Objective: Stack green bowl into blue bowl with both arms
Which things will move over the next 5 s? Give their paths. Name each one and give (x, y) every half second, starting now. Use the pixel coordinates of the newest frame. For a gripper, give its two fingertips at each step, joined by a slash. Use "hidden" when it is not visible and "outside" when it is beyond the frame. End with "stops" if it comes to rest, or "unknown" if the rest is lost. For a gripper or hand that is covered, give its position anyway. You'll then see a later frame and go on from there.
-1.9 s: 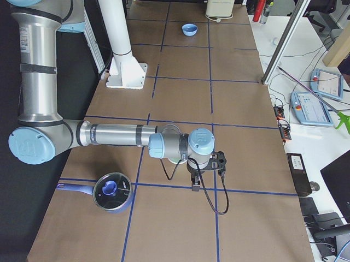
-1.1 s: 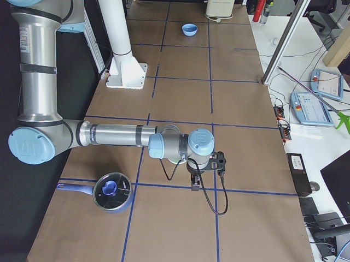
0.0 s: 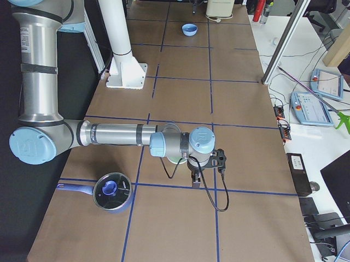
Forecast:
blue bowl: (189, 29) (189, 29) (191, 31) (195, 34) (195, 44) (191, 57) (188, 70) (187, 73) stops
robot's left gripper: (192, 13)/(191, 18) (191, 22)/(190, 26) (187, 29)/(186, 33) (191, 34)/(191, 34) (192, 46)/(192, 46) (185, 65)/(185, 65) (185, 71)/(185, 72) (184, 72)/(184, 72) (183, 72)/(184, 73) (186, 65)/(188, 69) (192, 59)/(195, 62)
robot's right gripper: (194, 164)/(194, 184) (193, 162)/(193, 181) (192, 158)/(193, 177) (191, 155)/(192, 173) (191, 153)/(193, 172) (191, 154)/(193, 172) (191, 153)/(193, 171) (190, 153)/(193, 171) (190, 153)/(193, 171) (188, 153)/(190, 171) (178, 156)/(180, 172)

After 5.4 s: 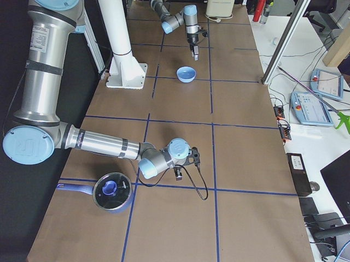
robot's left gripper: (192, 58)/(195, 62) (192, 58)/(195, 62) (193, 57)/(195, 59) (196, 48)/(199, 50) (197, 46)/(200, 48) stops
robot's right gripper: (174, 159)/(177, 175) (177, 158)/(179, 170) (179, 157)/(180, 158) (190, 110)/(190, 110) (188, 75)/(188, 76) (184, 74)/(184, 75) (183, 75)/(183, 76) (185, 77)/(185, 77) (186, 76)/(185, 79) (190, 67)/(186, 79) (198, 78)/(193, 91)

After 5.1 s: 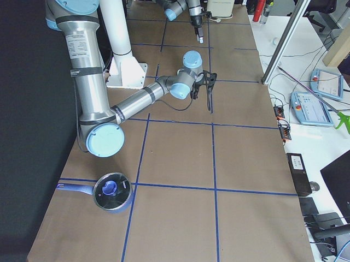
robot's left gripper: (198, 43)/(200, 45) (201, 21)/(201, 24) outside/(200, 4) outside outside/(195, 1) (195, 0)/(193, 4) outside/(193, 4) outside/(193, 1) stops
robot's right gripper: (201, 84)/(196, 98) (204, 124)/(203, 141) (201, 156)/(204, 175) (195, 164)/(198, 183) stops

